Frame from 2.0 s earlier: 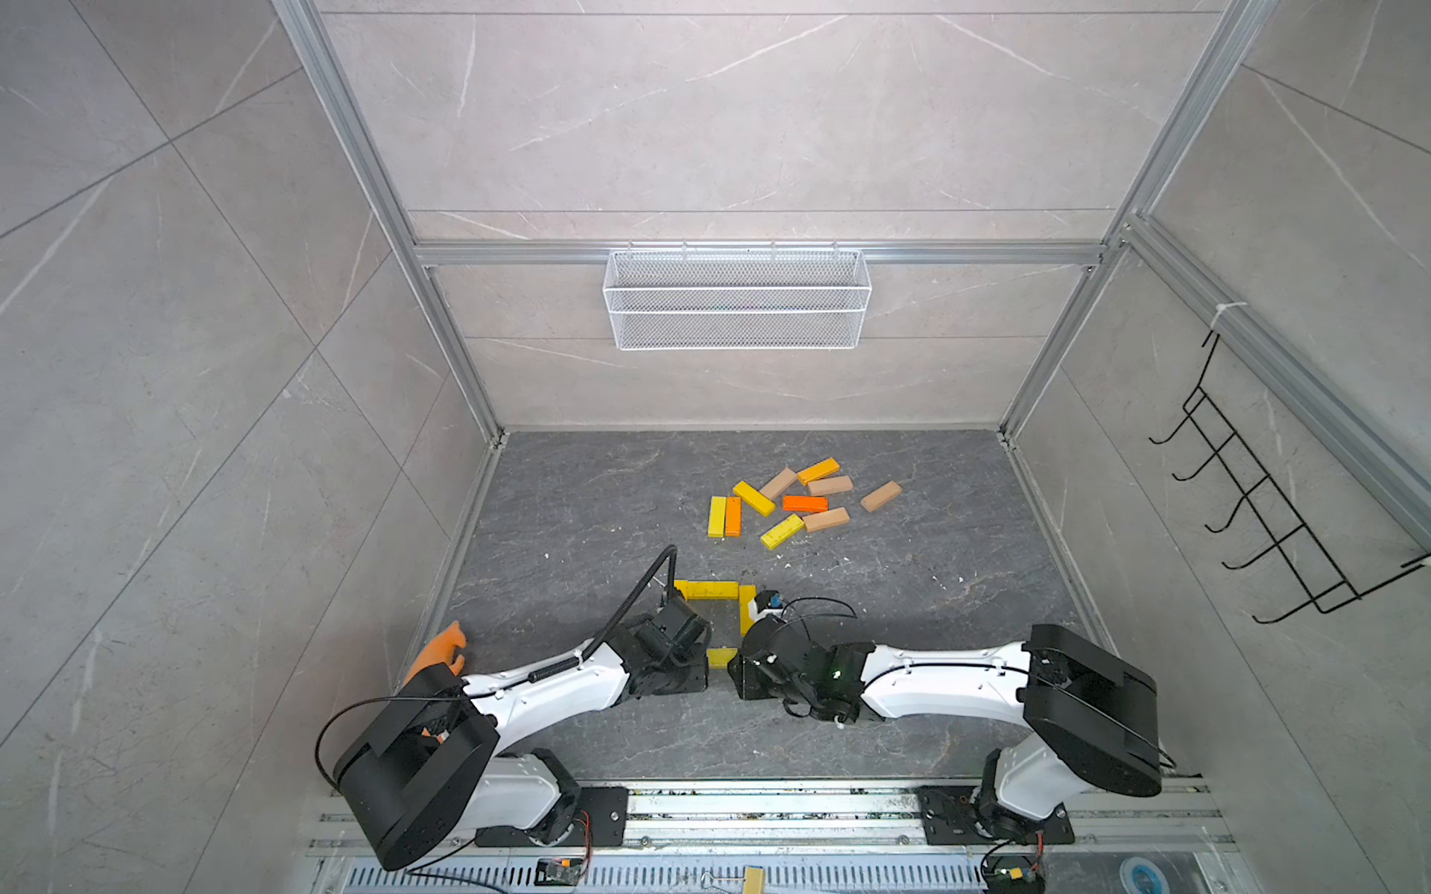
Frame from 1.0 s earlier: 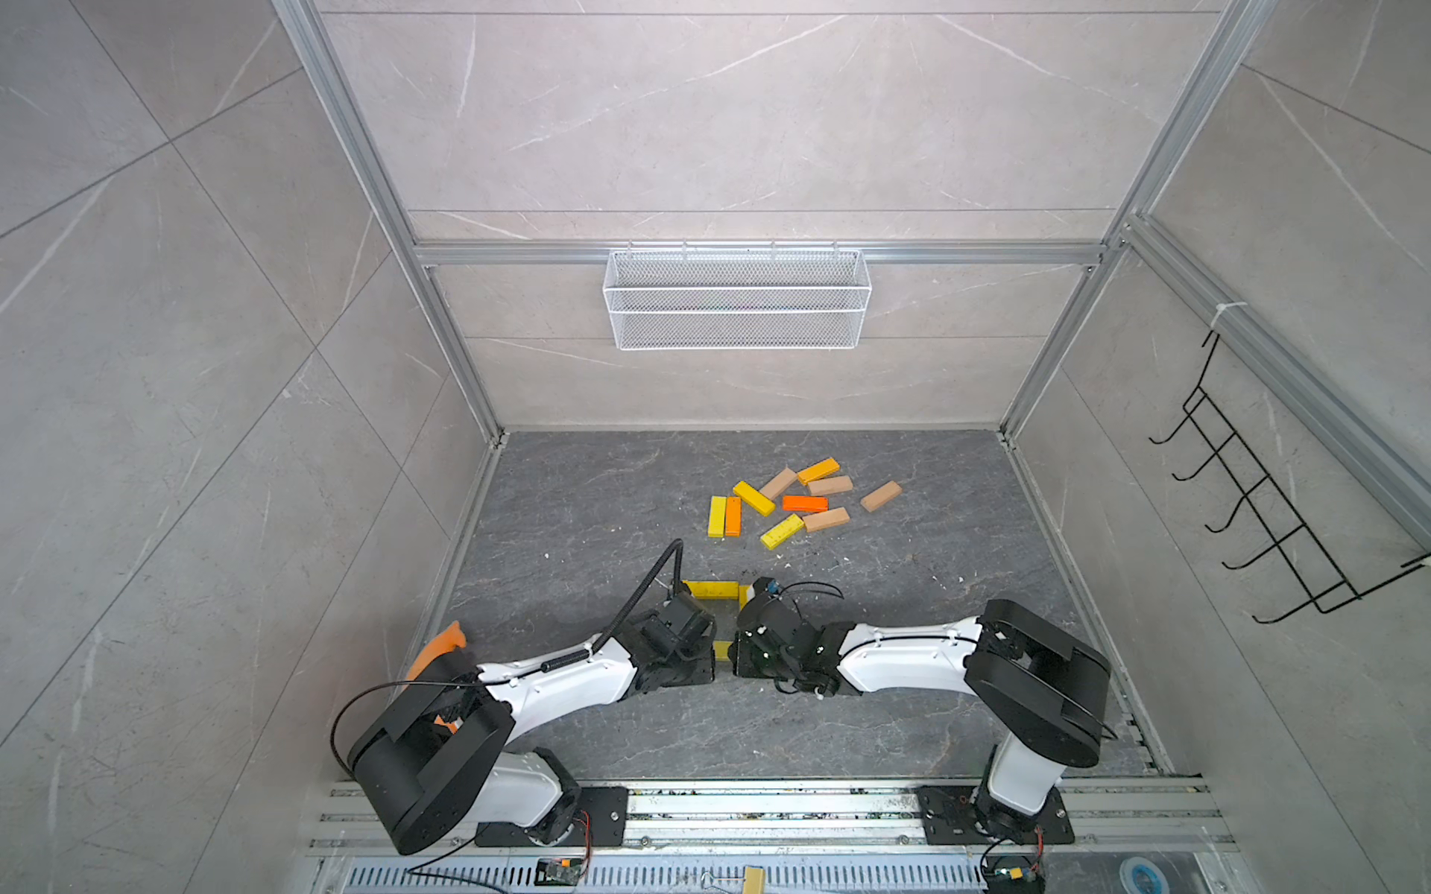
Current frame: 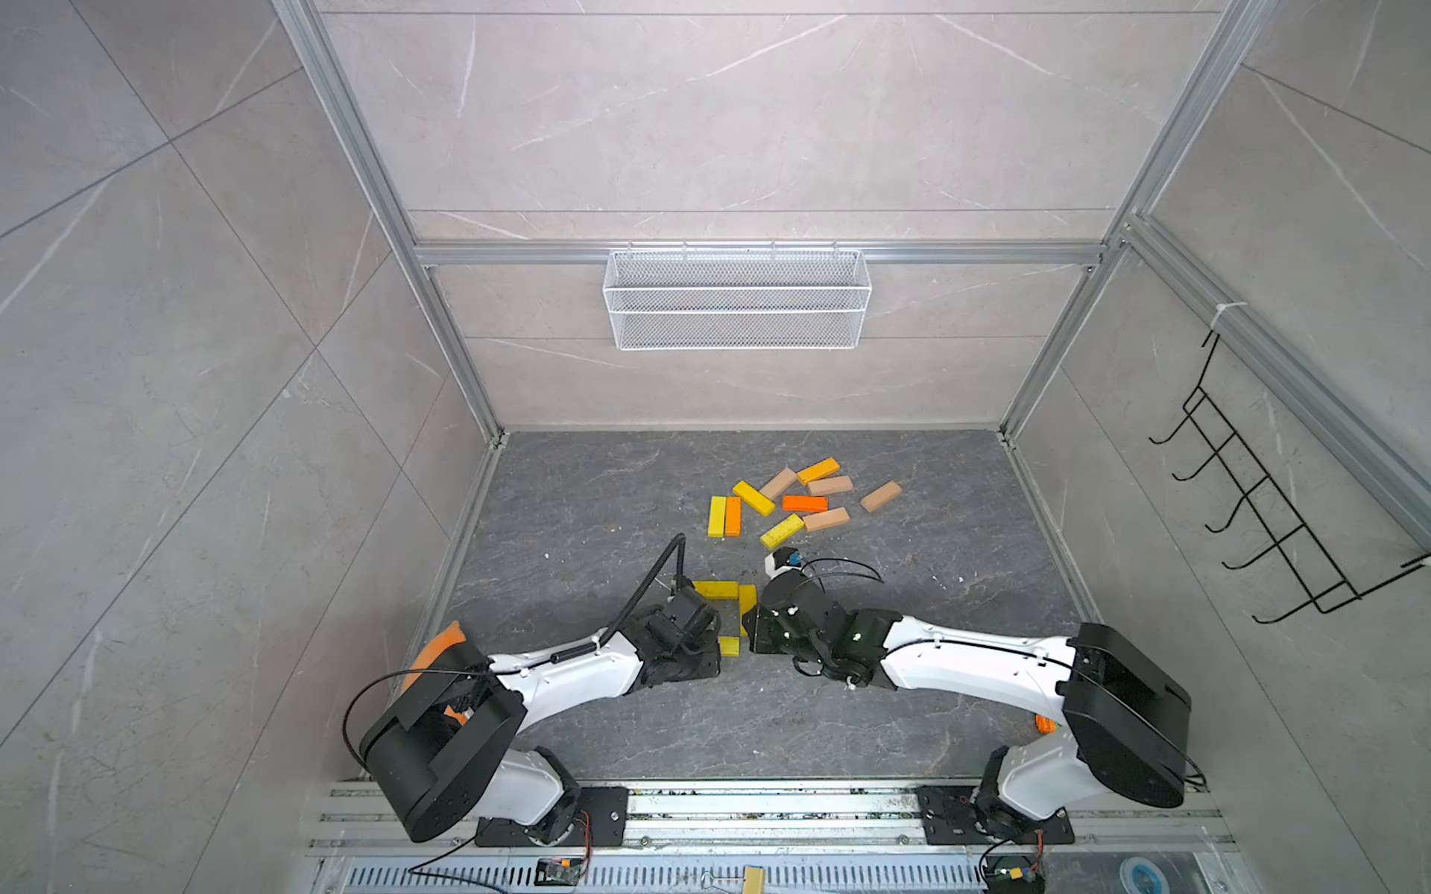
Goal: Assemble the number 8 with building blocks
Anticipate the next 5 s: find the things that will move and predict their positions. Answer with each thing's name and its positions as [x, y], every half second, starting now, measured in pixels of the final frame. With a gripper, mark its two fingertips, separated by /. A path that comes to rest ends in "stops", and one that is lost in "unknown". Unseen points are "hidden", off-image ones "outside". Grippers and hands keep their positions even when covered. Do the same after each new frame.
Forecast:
robot's left gripper: [697, 661]/[718, 658] [703, 658]/[724, 654] [702, 657]/[724, 652] [698, 663]/[720, 659] [698, 664]/[721, 659] [699, 664]/[722, 659] [702, 664]/[725, 659] [704, 662]/[726, 658] [668, 661]/[696, 655] [666, 657]/[693, 651] [676, 649]/[703, 643]

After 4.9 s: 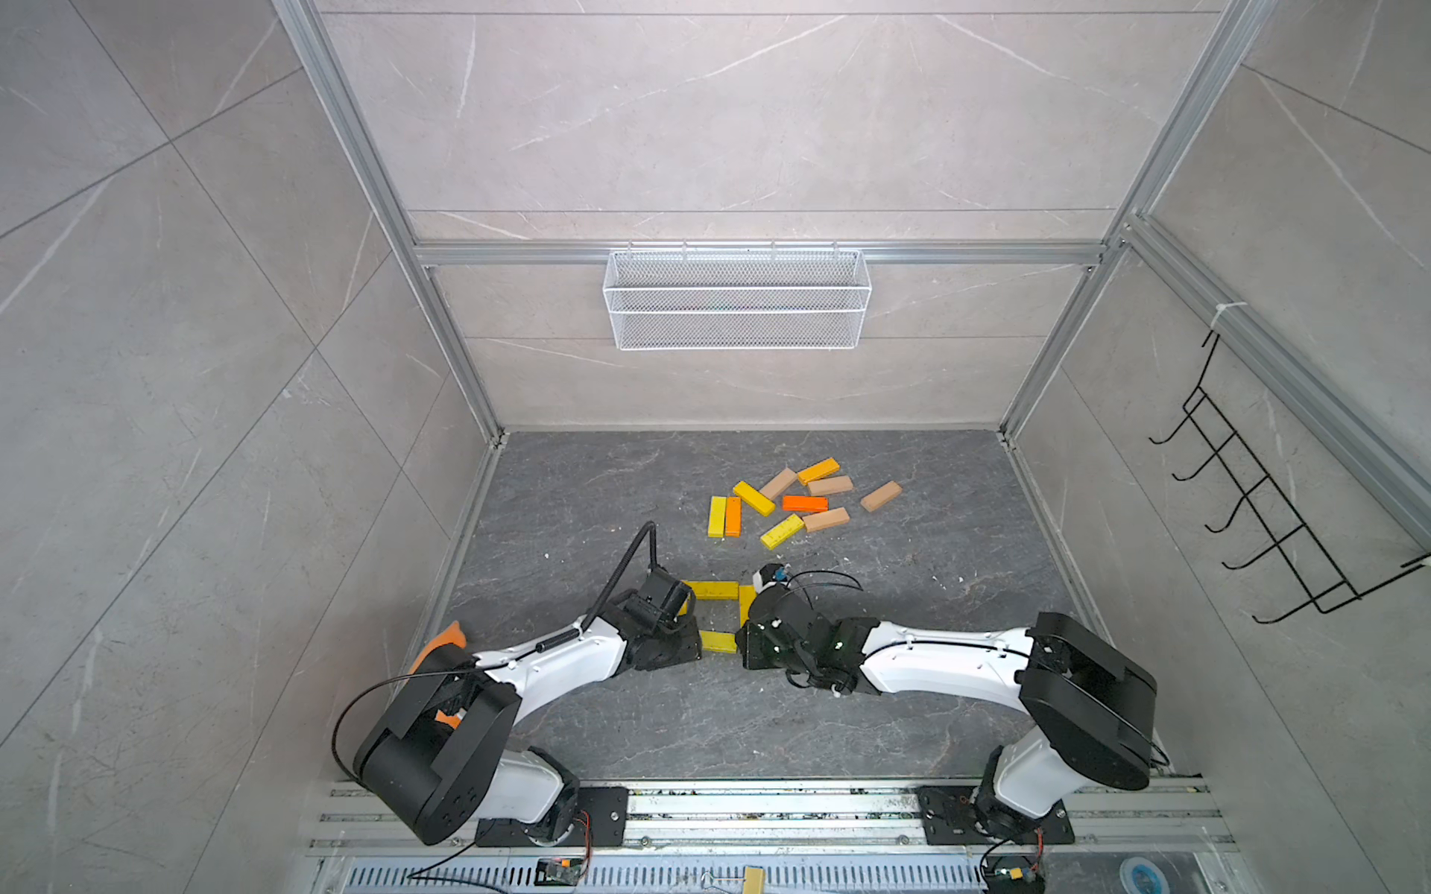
robot's left gripper: [674, 650]/[701, 644] [680, 651]/[706, 645] [700, 660]/[725, 656] [715, 657]/[739, 652] [720, 652]/[742, 646] [712, 656]/[735, 651] [706, 656]/[730, 650] [704, 652]/[728, 647] [702, 653]/[726, 648] [694, 597]/[721, 593] [697, 532]/[723, 532]
robot's right gripper: [735, 638]/[749, 637] [736, 637]/[750, 637] [739, 635]/[753, 635] [756, 636]/[770, 635] [760, 637]/[774, 637] [762, 638]/[776, 638] [762, 637]/[776, 637] [763, 638]/[777, 638] [764, 639]/[778, 639] [779, 628]/[796, 627] [789, 625]/[810, 623]

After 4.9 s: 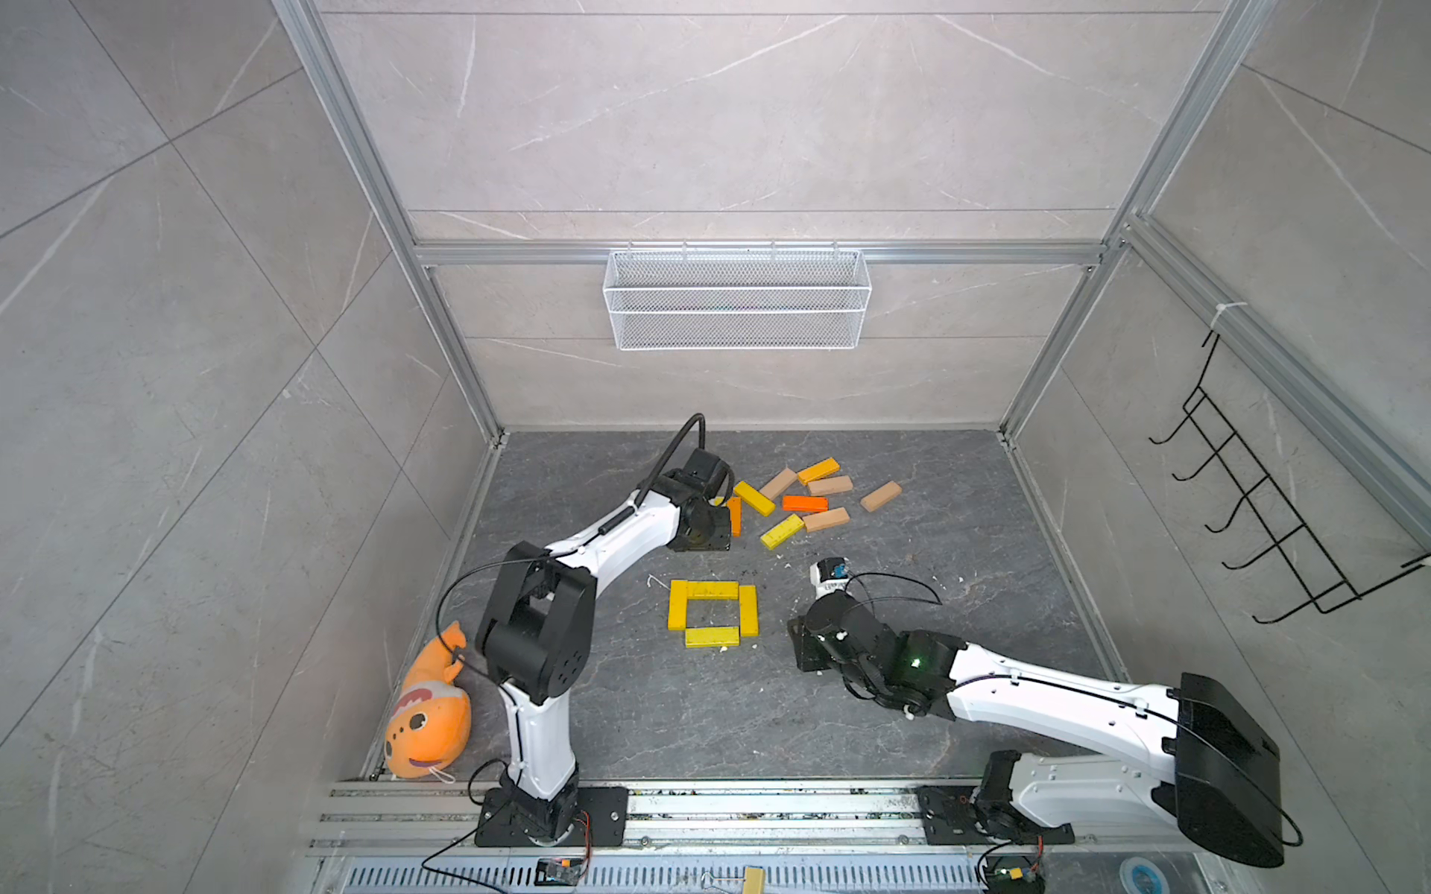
yellow block: [715, 516] [715, 516] [714, 516] [709, 516] [709, 516] [709, 516] [682, 525] hidden [664, 682] [668, 680] [672, 673]
robot's left gripper: [696, 540]/[723, 539] [700, 524]/[727, 523] [705, 522]/[729, 522] [695, 523]/[716, 523] [705, 516]/[726, 517] [705, 516]/[720, 517] [678, 523]/[695, 524] [663, 618]/[682, 620] [653, 672]/[672, 672] [660, 685]/[678, 685] [664, 671]/[682, 671]
robot's right gripper: [788, 625]/[809, 623] [789, 625]/[811, 623] [790, 627]/[812, 625] [791, 628]/[813, 626] [791, 629]/[813, 626] [792, 629]/[814, 626] [777, 644]/[811, 628] [760, 717]/[809, 670] stops

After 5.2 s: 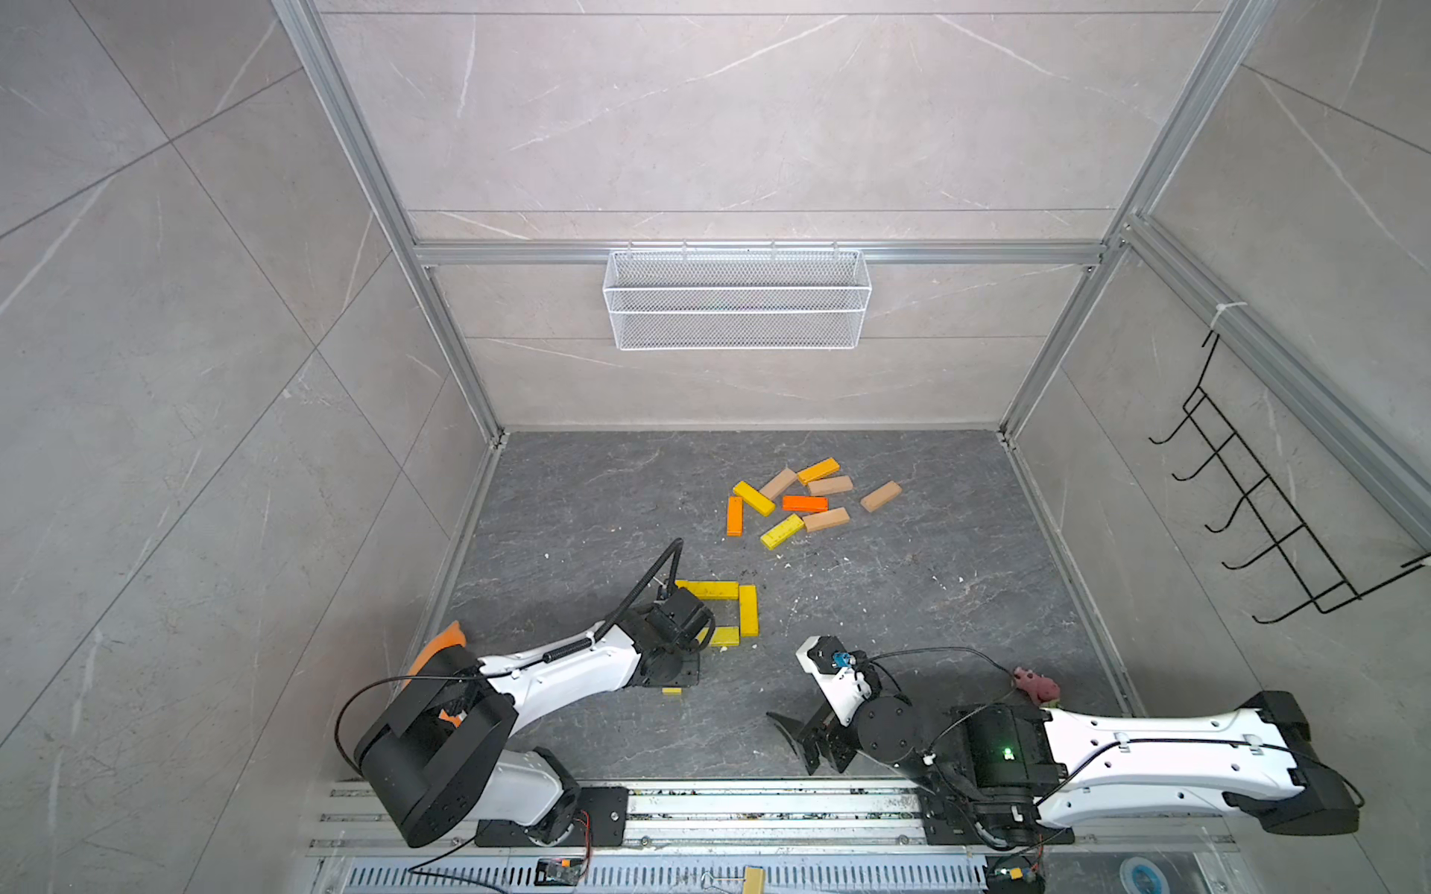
robot's left gripper: [665, 668]/[682, 668] [664, 665]/[682, 664] [667, 660]/[684, 659] [665, 659]/[692, 658] [658, 664]/[686, 662] [659, 645]/[687, 643] [674, 615]/[702, 615] [702, 589]/[730, 590] [722, 576]/[748, 578] [737, 566]/[762, 570] [743, 552]/[768, 556]
robot's right gripper: [769, 716]/[814, 663] [770, 711]/[816, 660] [770, 710]/[817, 661] [770, 711]/[816, 662] [772, 690]/[817, 651] [765, 636]/[810, 610] [782, 570]/[826, 561] [813, 528]/[853, 533] [824, 516]/[859, 528] stops

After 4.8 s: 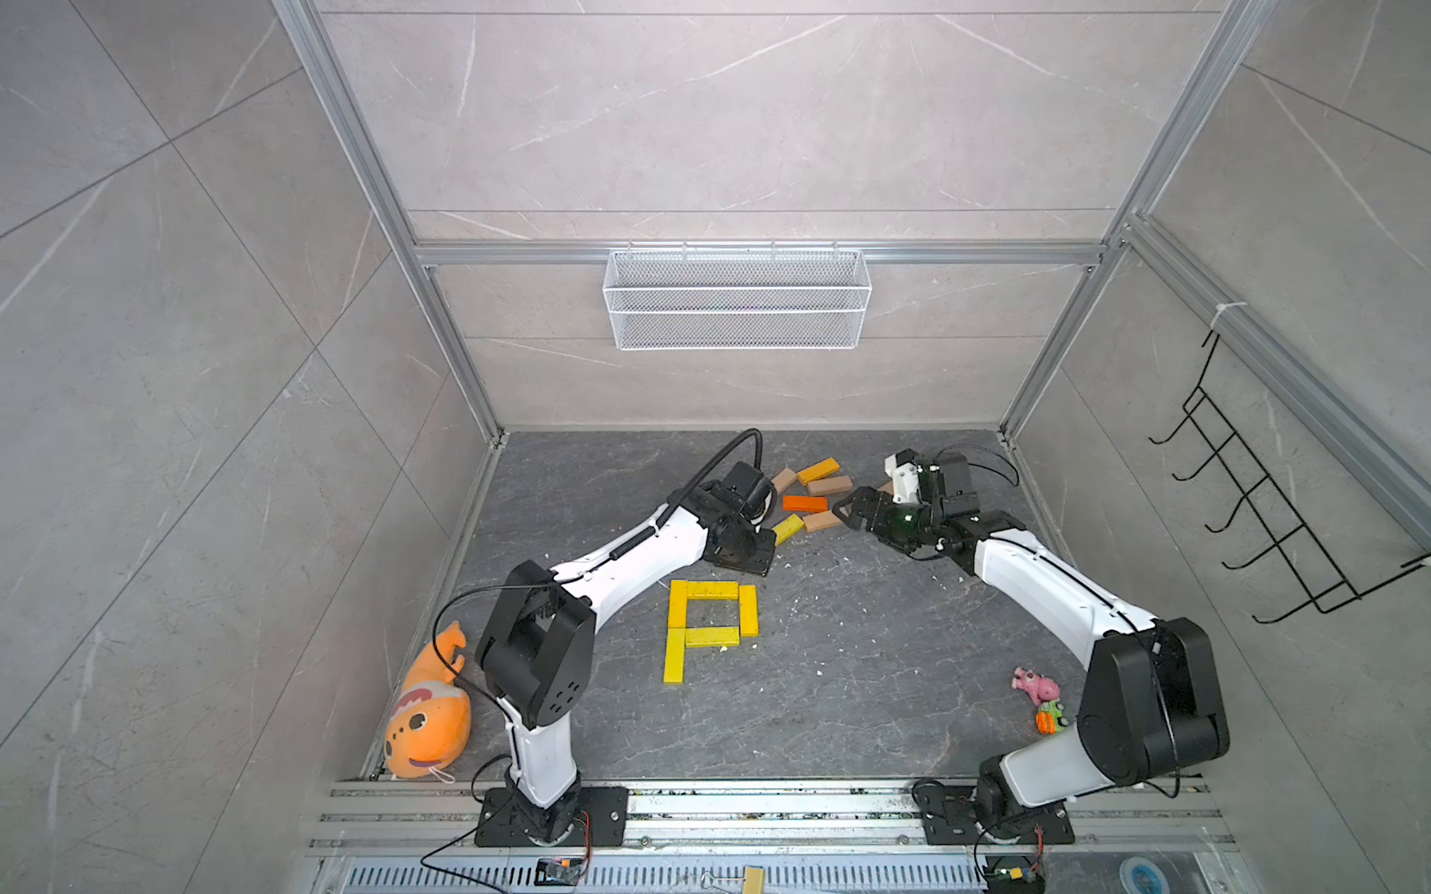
robot's left gripper: [745, 558]/[770, 563] [750, 540]/[774, 545] [765, 532]/[791, 542] [774, 524]/[798, 535] [778, 527]/[795, 535] [780, 527]/[792, 535] [768, 529]/[783, 537] [762, 635]/[781, 639] [751, 678]/[769, 679] [743, 675]/[761, 674] [745, 670]/[763, 668]
robot's right gripper: [833, 509]/[868, 526] [827, 513]/[860, 528] [828, 521]/[861, 534] [831, 526]/[864, 538] [832, 532]/[865, 543] [836, 534]/[868, 545] [832, 573]/[866, 575] [834, 623]/[868, 617] [844, 634]/[880, 630] stops

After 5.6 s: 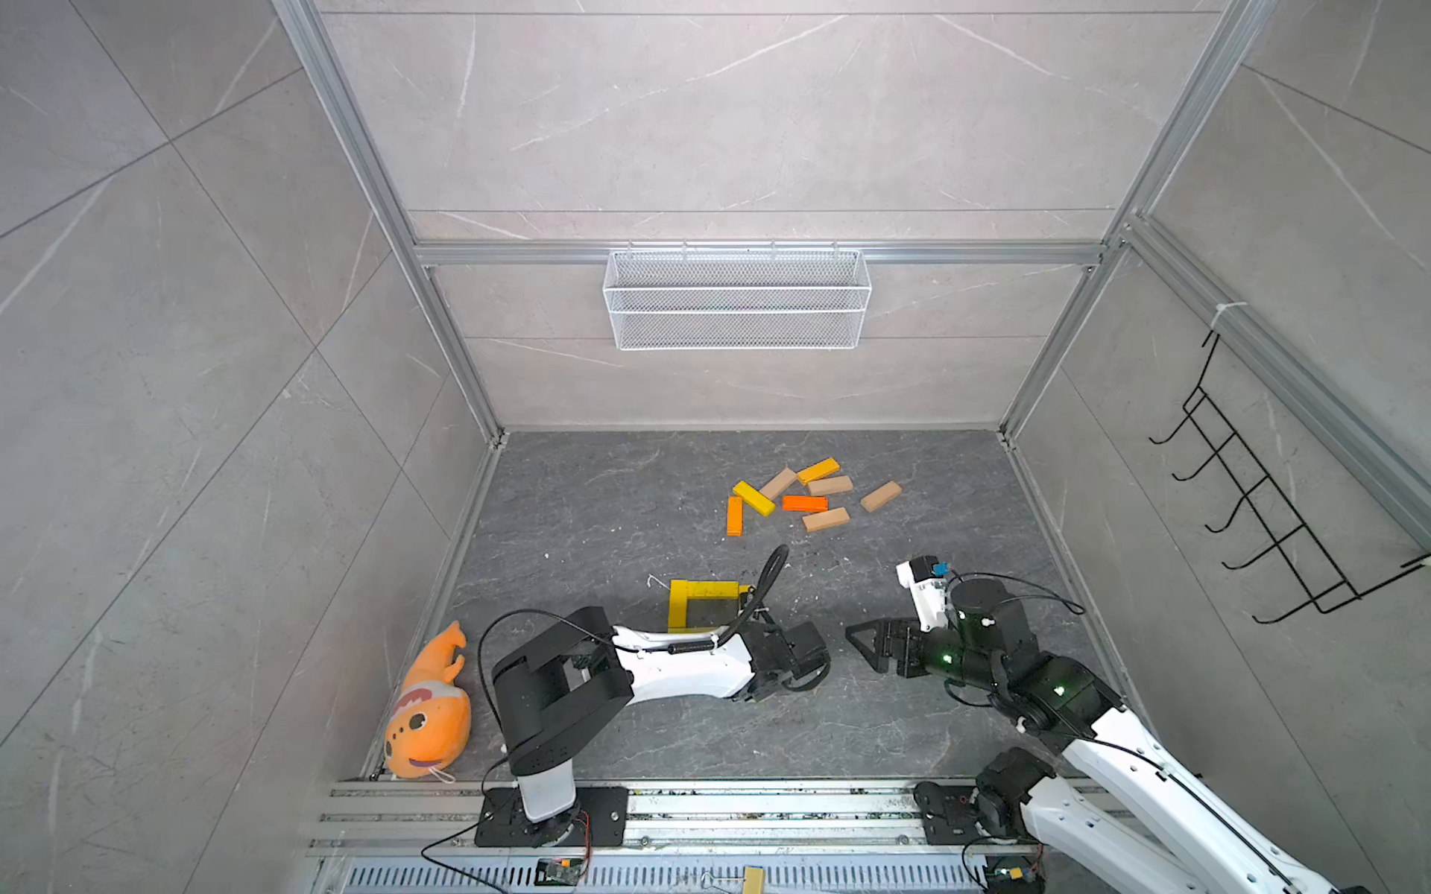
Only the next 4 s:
robot's left gripper: [744, 670]/[762, 668] [738, 671]/[763, 669] [741, 659]/[776, 659] [697, 614]/[752, 610] [678, 620]/[731, 613] stops
robot's right gripper: [846, 633]/[883, 630] [845, 633]/[882, 631] [850, 617]/[891, 617] [827, 563]/[869, 563] [843, 529]/[879, 539] [866, 500]/[898, 514] stops

